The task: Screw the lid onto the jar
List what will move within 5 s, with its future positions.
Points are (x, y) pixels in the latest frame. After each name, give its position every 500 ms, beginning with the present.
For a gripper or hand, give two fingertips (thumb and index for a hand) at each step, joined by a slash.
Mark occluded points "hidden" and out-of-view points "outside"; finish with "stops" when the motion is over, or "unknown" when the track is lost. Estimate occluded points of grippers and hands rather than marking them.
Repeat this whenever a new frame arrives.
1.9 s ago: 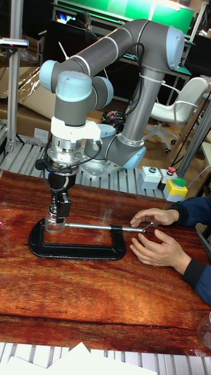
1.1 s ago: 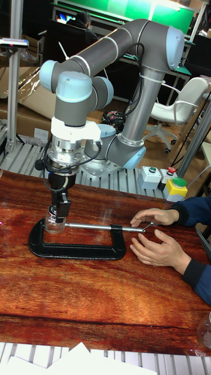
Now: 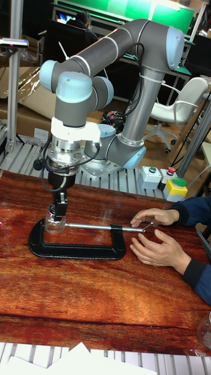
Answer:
black two-finger robot gripper: (58, 220)/(56, 206) (56, 220)/(57, 206) (55, 220)/(58, 206) (54, 220)/(59, 206) (51, 221)/(60, 205) (47, 222)/(60, 204) (43, 223)/(61, 203) (42, 222)/(61, 202) (44, 219)/(63, 200) (46, 216)/(64, 199) (47, 217)/(62, 198)

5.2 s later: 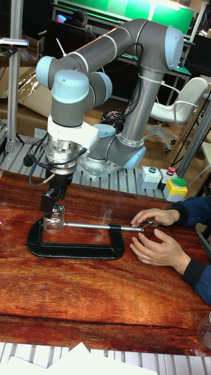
black two-finger robot gripper: (47, 217)/(62, 198) (48, 219)/(60, 202) (48, 221)/(59, 205) (49, 221)/(59, 205) (49, 219)/(61, 205) (50, 218)/(62, 204) (50, 219)/(63, 204) (49, 220)/(64, 203) (49, 220)/(64, 202) (51, 215)/(65, 198) (52, 212)/(64, 196)
human hand on the left: (154, 225)/(133, 226) (154, 225)/(132, 226) (153, 224)/(132, 225) (137, 221)/(119, 220) (110, 214)/(98, 213) (88, 209)/(81, 206) (86, 212)/(76, 206) (85, 214)/(72, 206) (82, 216)/(67, 206) (74, 216)/(61, 207) (90, 225)/(78, 218)
human hand on the right: (156, 230)/(139, 234) (155, 230)/(139, 234) (155, 230)/(139, 234) (154, 230)/(139, 234) (153, 231)/(138, 234) (153, 231)/(138, 234) (154, 228)/(141, 232) (155, 226)/(144, 230) (156, 224)/(147, 228) stops

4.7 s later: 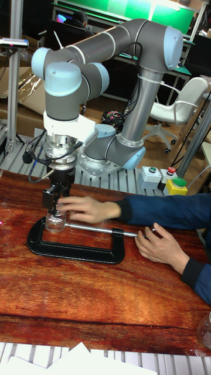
round metal jar lid: (58, 210) (60, 209) (61, 209) (62, 208) (63, 208) (64, 208) (63, 209) stops
small clear glass jar: (56, 219) (57, 219) (58, 218) (59, 218) (60, 218) (61, 218) (61, 219) stops
black C-clamp with steel screw: (82, 243) (83, 243) (84, 244) (84, 244) (85, 245) (86, 246) (86, 244) (86, 243) (87, 242) stops
black two-finger robot gripper: (51, 214)/(66, 196) (52, 210)/(64, 196) (53, 208)/(63, 195) (57, 206)/(64, 194) (61, 206)/(65, 194) (65, 212)/(68, 197) (64, 214)/(66, 199) (64, 216)/(64, 201) (64, 218)/(62, 202) (63, 219)/(62, 203) (62, 220)/(62, 204)
human hand on the left: (70, 216)/(58, 208) (103, 230)/(91, 225) (123, 239)/(111, 236) (125, 240)/(112, 239) (126, 242)/(114, 240) (129, 244)/(116, 242) (126, 240)/(116, 239) (124, 237)/(116, 237) (122, 234)/(116, 235) (122, 233)/(116, 235) (121, 232)/(116, 234)
human hand on the right: (155, 224)/(147, 228) (155, 226)/(148, 231) (154, 228)/(149, 232) (153, 230)/(149, 235) (153, 232)/(149, 237) (153, 232)/(149, 237) (157, 229)/(149, 232) (161, 226)/(149, 226) (164, 224)/(148, 222) (166, 224)/(147, 222) (167, 225)/(145, 222)

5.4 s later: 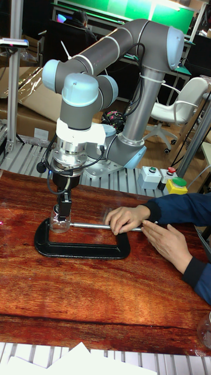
black two-finger robot gripper: (62, 220)/(62, 205) (61, 220)/(62, 205) (61, 219)/(62, 205) (61, 219)/(63, 205) (60, 219)/(63, 205) (60, 219)/(63, 205) (59, 218)/(64, 205) (57, 218)/(65, 205) (55, 218)/(67, 204) (54, 218)/(68, 204) (51, 220)/(70, 207)
human hand on the right: (169, 225)/(144, 222) (170, 225)/(144, 221) (171, 225)/(144, 221) (173, 224)/(144, 221) stops

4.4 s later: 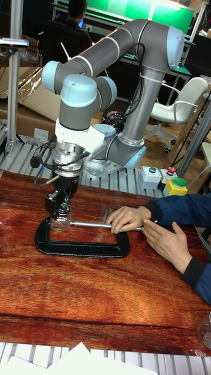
round metal jar lid: (63, 209) (63, 209) (63, 209) (63, 209) (63, 209) (63, 209) (64, 210) (65, 211) (67, 212) (68, 212) (69, 211)
small clear glass jar: (61, 219) (61, 219) (61, 219) (61, 219) (61, 219) (61, 219) (62, 220) (63, 221) (65, 222) (66, 221) (67, 221)
black C-clamp with steel screw: (88, 240) (88, 240) (88, 240) (88, 240) (88, 240) (88, 240) (89, 242) (89, 245) (90, 247) stops
black two-finger robot gripper: (54, 218)/(67, 204) (52, 219)/(70, 206) (49, 221)/(72, 209) (49, 222)/(73, 210) (49, 224)/(74, 211) (50, 225)/(75, 212) (52, 225)/(77, 212) (55, 224)/(79, 210) (58, 221)/(81, 208) (59, 220)/(82, 207) (59, 219)/(82, 206)
human hand on the left: (120, 231)/(116, 233) (120, 231)/(116, 233) (120, 231)/(116, 233) (120, 231)/(116, 233) (120, 231)/(116, 233) (120, 231)/(116, 234) (122, 235)/(118, 237) (125, 238)/(119, 240) (130, 243)/(121, 243) (132, 245)/(121, 244) (133, 246)/(121, 245)
human hand on the right: (174, 223)/(145, 221) (174, 223)/(145, 221) (174, 223)/(145, 221) (171, 224)/(145, 221) (165, 225)/(147, 222) (161, 225)/(148, 223) (158, 225)/(150, 227) (156, 226)/(151, 231) (153, 229)/(150, 234) (152, 230)/(149, 236) (152, 232)/(149, 238)

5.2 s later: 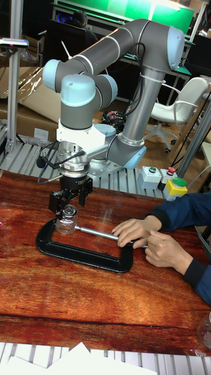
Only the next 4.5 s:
black two-finger robot gripper: (59, 219)/(82, 206) (61, 219)/(83, 206) (62, 219)/(83, 205) (64, 220)/(86, 206) (67, 222)/(89, 208) (71, 223)/(92, 209) stops
human hand on the left: (134, 247)/(121, 246) (134, 247)/(121, 246) (134, 247)/(122, 246) (134, 247)/(120, 245) (133, 247)/(118, 244) stops

